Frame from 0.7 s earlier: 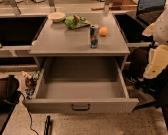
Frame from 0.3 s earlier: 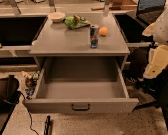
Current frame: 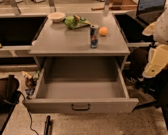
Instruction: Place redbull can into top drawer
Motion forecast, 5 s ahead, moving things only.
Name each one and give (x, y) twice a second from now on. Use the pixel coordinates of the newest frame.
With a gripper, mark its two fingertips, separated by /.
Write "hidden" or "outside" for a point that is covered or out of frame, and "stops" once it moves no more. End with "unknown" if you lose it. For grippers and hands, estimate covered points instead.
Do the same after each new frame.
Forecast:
robot gripper: (145, 76)/(143, 33) (132, 62)/(134, 26) (123, 55)/(127, 23) (116, 51)/(122, 21) (107, 46)/(117, 19) (100, 41)/(111, 20) (95, 39)/(107, 21) (91, 38)/(104, 21) (88, 35)/(99, 22) (88, 31)/(92, 25) (89, 29)/(92, 24)

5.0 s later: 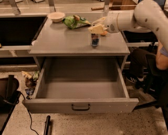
blue and silver Red Bull can: (95, 35) (93, 37) (90, 39) (87, 45) (84, 55) (83, 62) (85, 67) (88, 71) (90, 76) (90, 79) (90, 80)
robot gripper: (89, 29)/(92, 24) (86, 31)/(89, 26) (82, 34)/(85, 28) (79, 40)/(81, 34) (76, 51)/(78, 45) (75, 58)/(77, 52) (77, 63)/(79, 57) (81, 67)/(83, 62) (83, 71)/(84, 66) (83, 75)/(85, 70) (83, 76)/(85, 71)

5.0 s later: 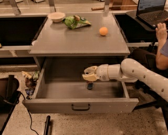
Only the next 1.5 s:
robot gripper: (83, 76)/(85, 71) (84, 80)/(87, 69) (85, 84)/(90, 67) (85, 86)/(92, 65)

